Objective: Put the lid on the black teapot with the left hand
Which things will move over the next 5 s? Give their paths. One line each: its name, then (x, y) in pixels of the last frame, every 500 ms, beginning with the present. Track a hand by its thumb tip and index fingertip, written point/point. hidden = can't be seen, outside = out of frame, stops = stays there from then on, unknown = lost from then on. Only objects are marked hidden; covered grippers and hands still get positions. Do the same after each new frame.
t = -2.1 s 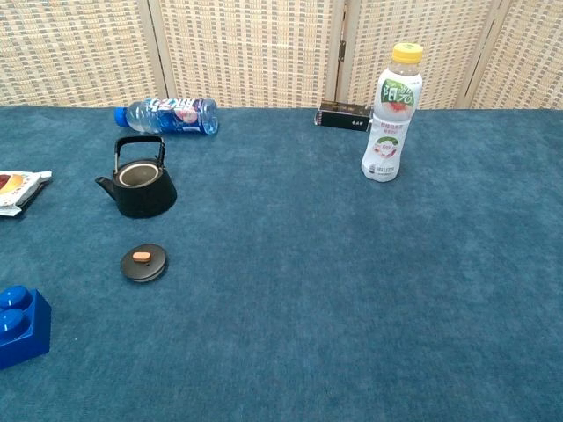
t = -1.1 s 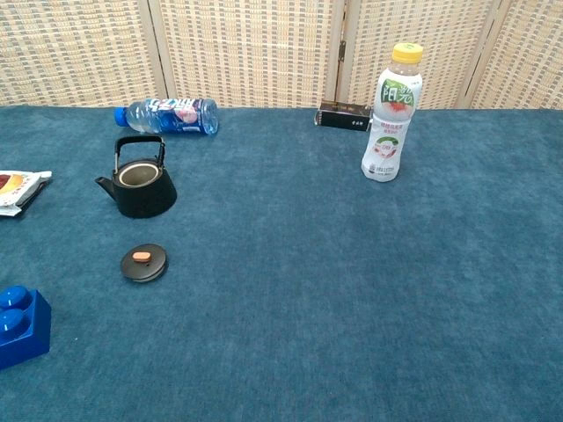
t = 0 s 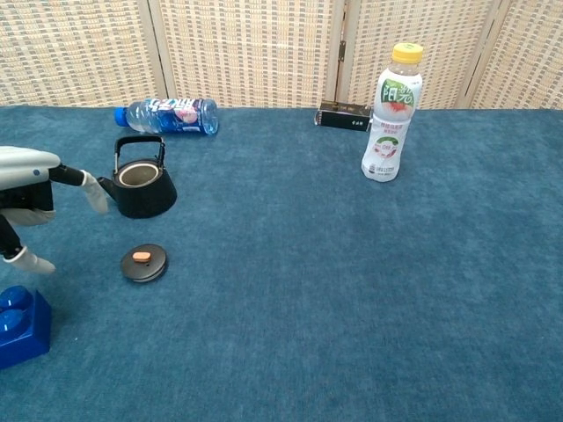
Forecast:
black teapot lid with orange knob: (143, 263) (143, 263) (143, 263) (143, 263) (143, 263) (143, 263) (143, 263) (144, 263) (144, 263) (136, 252) (127, 224)
left robot hand: (52, 268)/(104, 211) (84, 278)/(132, 219) (100, 283)/(142, 231) (116, 284)/(156, 234) (125, 285)/(159, 238) (127, 286)/(156, 241) (131, 285)/(156, 243) (134, 284)/(157, 244) (136, 285)/(158, 244) (128, 274)/(150, 232) (118, 246)/(139, 206)

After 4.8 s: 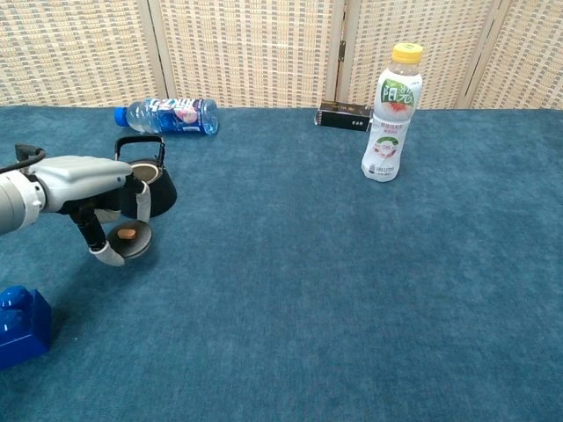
black teapot lid with orange knob: (129, 239) (122, 202) (120, 180) (123, 170) (133, 166) (135, 167) (135, 167) (132, 168) (136, 172) stops
left robot hand: (121, 262)/(142, 220) (114, 223)/(134, 185) (112, 200)/(130, 164) (116, 188)/(133, 154) (126, 184)/(142, 151) (129, 184)/(144, 152) (129, 184)/(143, 152) (128, 185)/(141, 154) (125, 183)/(140, 152) (118, 179)/(133, 148) (73, 170)/(90, 133)

